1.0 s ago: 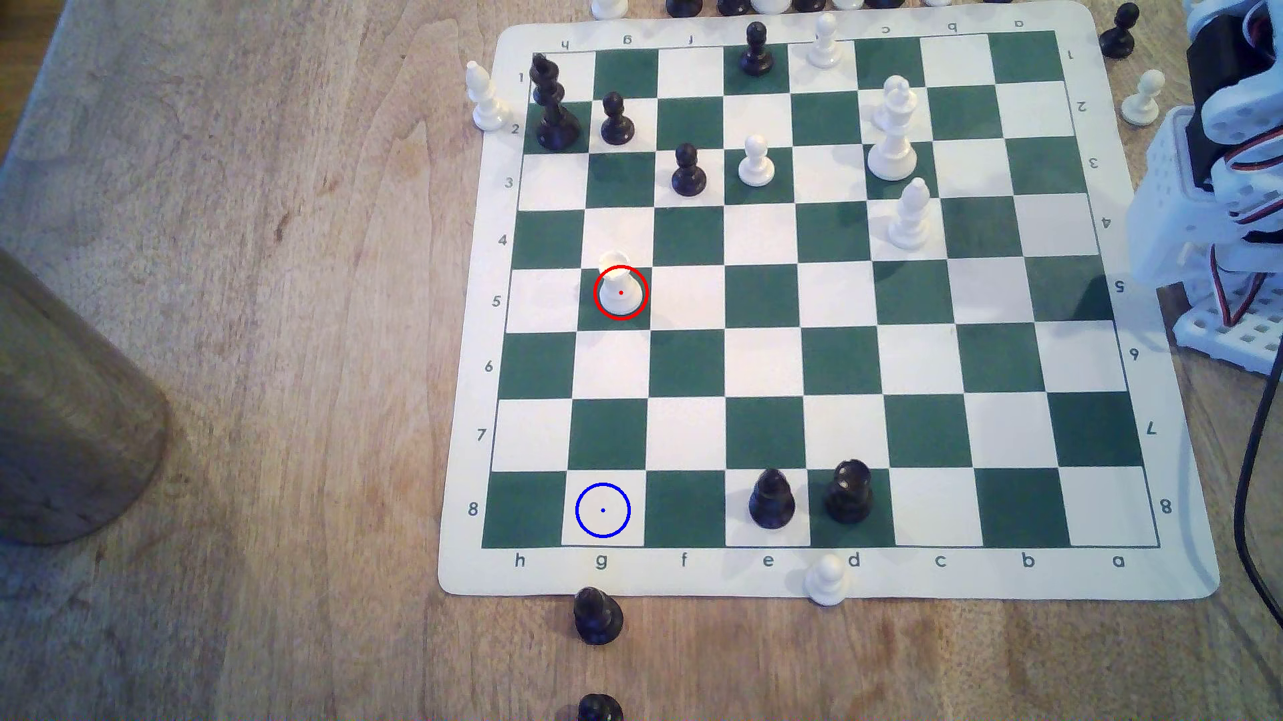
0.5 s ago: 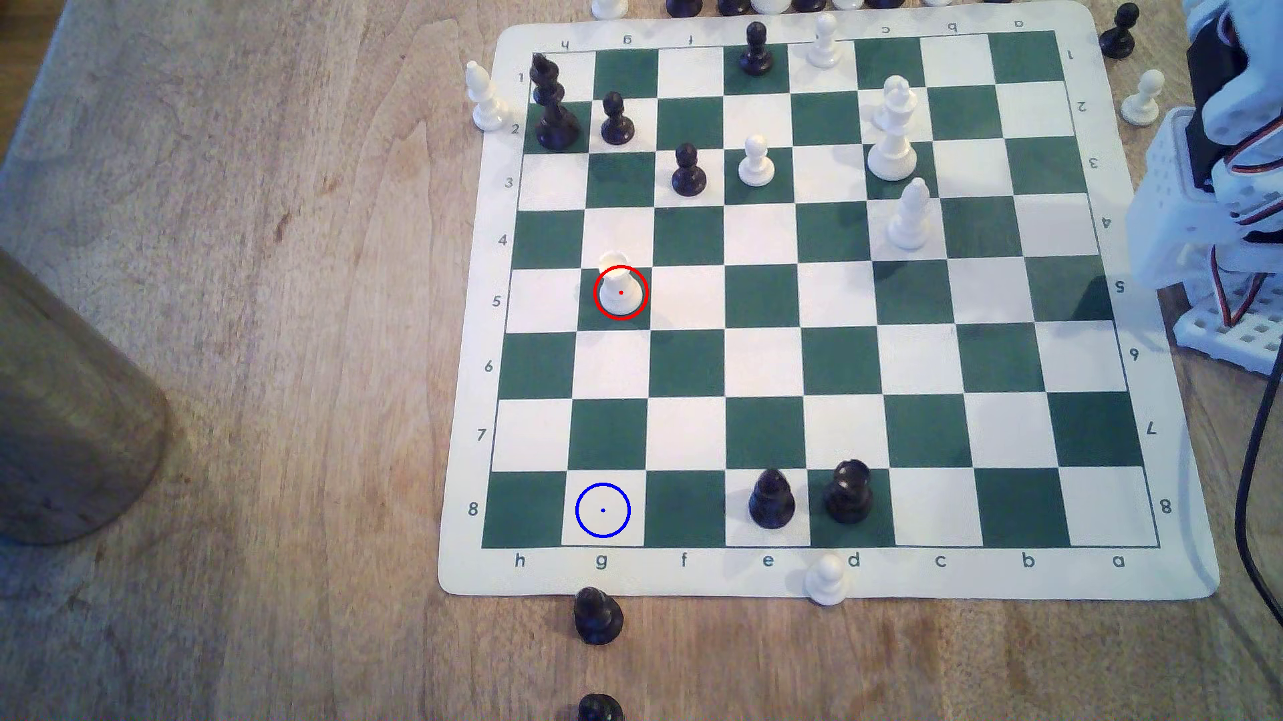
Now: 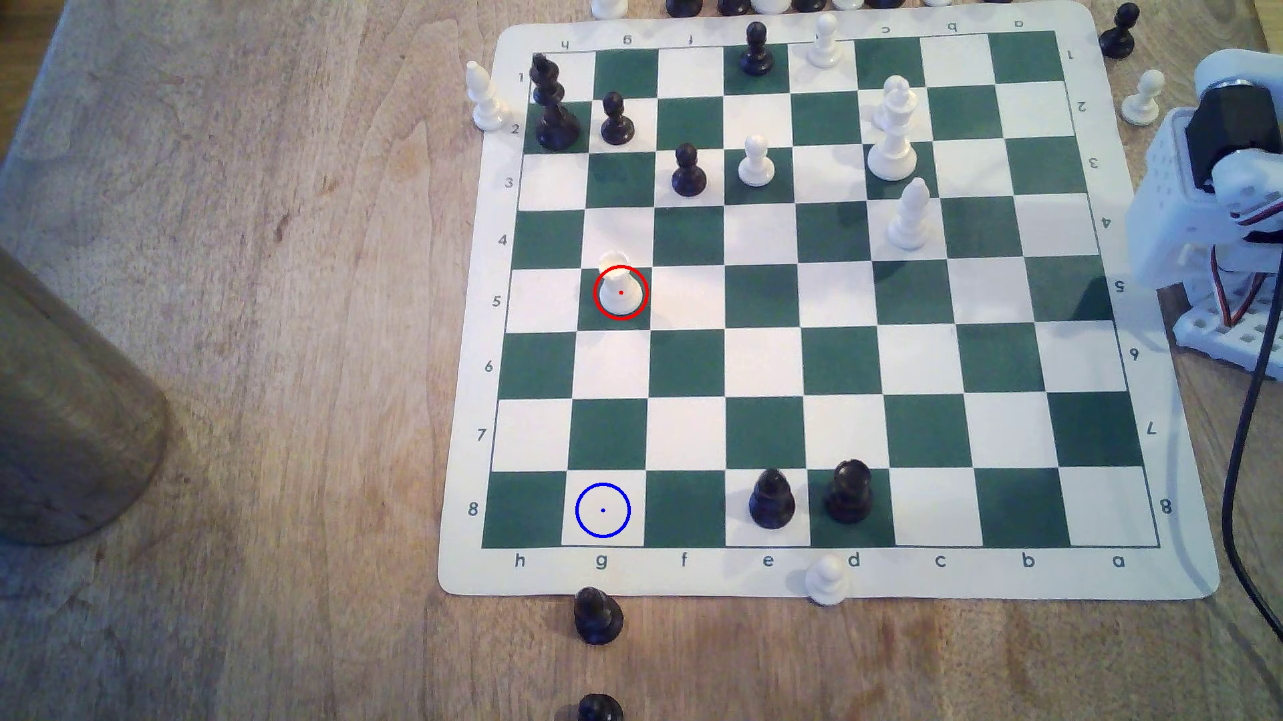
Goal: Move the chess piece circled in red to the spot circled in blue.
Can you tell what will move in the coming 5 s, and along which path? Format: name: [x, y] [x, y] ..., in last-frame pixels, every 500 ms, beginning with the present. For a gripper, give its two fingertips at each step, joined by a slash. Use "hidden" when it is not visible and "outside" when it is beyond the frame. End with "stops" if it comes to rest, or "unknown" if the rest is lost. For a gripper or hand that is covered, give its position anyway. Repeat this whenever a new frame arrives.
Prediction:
white chess rook: [619, 282] [619, 282] [619, 282] [619, 282] [619, 282] [619, 282] [619, 282] [616, 256] [610, 294] [604, 386] [599, 478]
gripper: outside [813, 30]/[813, 34] [714, 148]/[715, 168] [681, 190]/[680, 210] [685, 263]/[684, 290] [629, 269]/[627, 293] [598, 265]/[596, 293] [598, 260]/[596, 275] [586, 235]/[584, 251] [549, 383]/[551, 402] [576, 485]/[580, 504]

